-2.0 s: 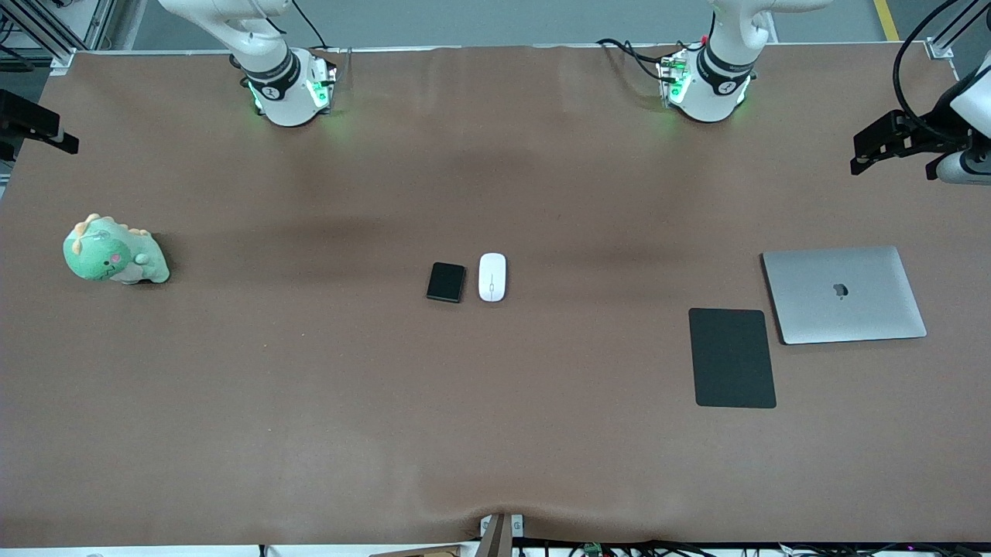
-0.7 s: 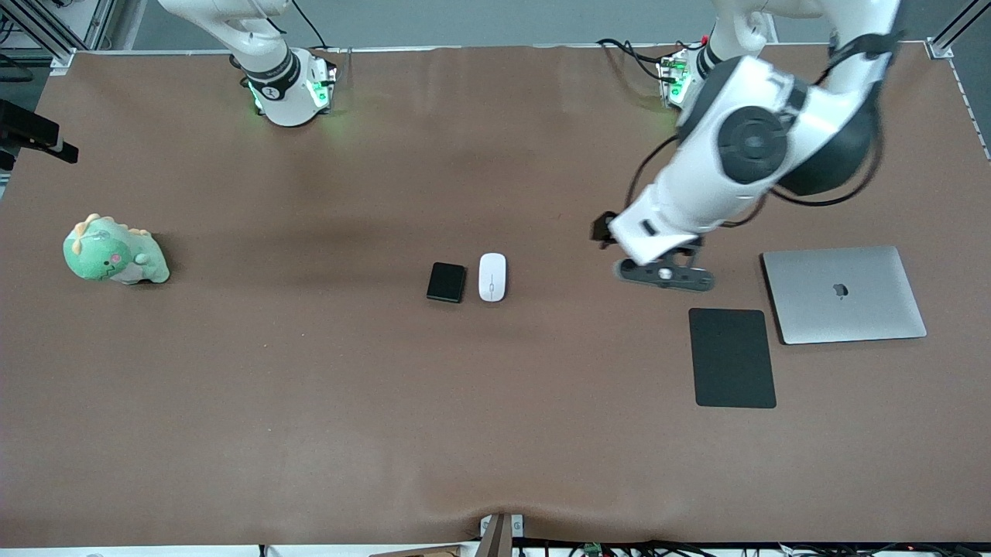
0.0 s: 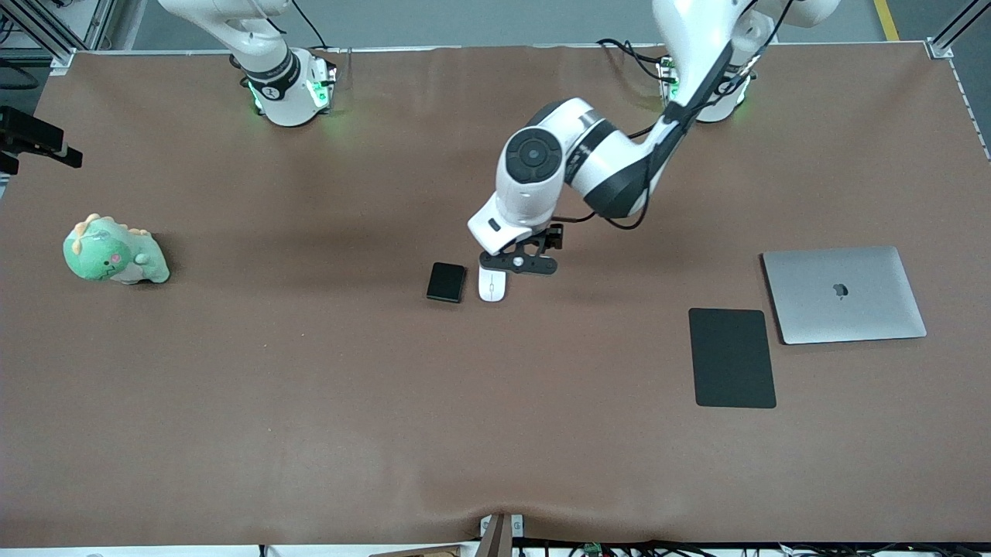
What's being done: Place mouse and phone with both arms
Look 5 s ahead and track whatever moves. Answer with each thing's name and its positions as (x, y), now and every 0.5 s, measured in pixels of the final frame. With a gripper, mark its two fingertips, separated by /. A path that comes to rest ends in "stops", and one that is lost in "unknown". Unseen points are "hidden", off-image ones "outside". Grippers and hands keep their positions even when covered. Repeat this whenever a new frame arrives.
white computer mouse: (492, 277) (492, 277) (492, 277) (492, 277) (493, 278) (523, 302) hidden hidden hidden hidden (723, 364)
robot's left gripper: (494, 244)/(540, 249) (473, 261)/(514, 266) (471, 269)/(510, 272) (474, 269)/(512, 271) (479, 272)/(504, 273) (500, 294)/(528, 291) (604, 324)/(634, 322) (695, 349)/(725, 349) (712, 358)/(740, 359) (705, 358)/(743, 359) (735, 360)/(785, 361)
robot's right gripper: (21, 168)/(80, 161) (45, 188)/(100, 182) (78, 217)/(128, 213) (104, 225)/(150, 220) (165, 242)/(207, 233) (253, 254)/(293, 243) (339, 264)/(379, 261) (412, 273)/(448, 275) (418, 274)/(455, 278) (431, 275)/(467, 281) (432, 277)/(463, 283)

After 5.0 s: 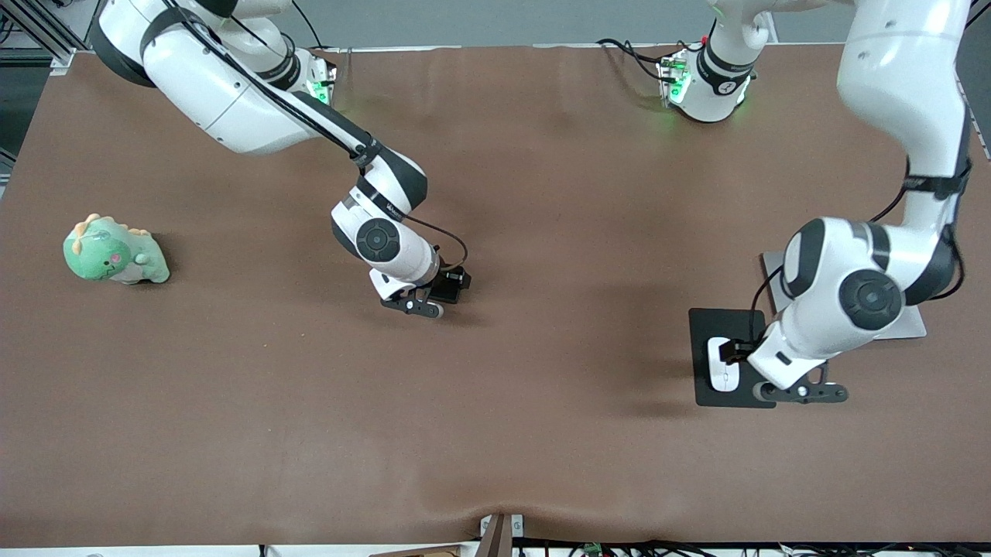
small black folded phone: (446, 282) (430, 278) (351, 261) (281, 256) (244, 254) stops
robot's left gripper: (732, 361)/(781, 362) (763, 312)/(822, 312) (834, 223)/(900, 221) (866, 169)/(935, 167) (869, 159)/(938, 162) stops
robot's right gripper: (432, 277)/(462, 283) (413, 271)/(444, 278) (335, 256)/(370, 261) (234, 251)/(268, 249) (226, 252)/(256, 248) (229, 255)/(259, 251) (223, 257)/(259, 247) (163, 261)/(205, 244) (82, 294)/(139, 275) (28, 264)/(97, 243) (24, 203)/(93, 180)

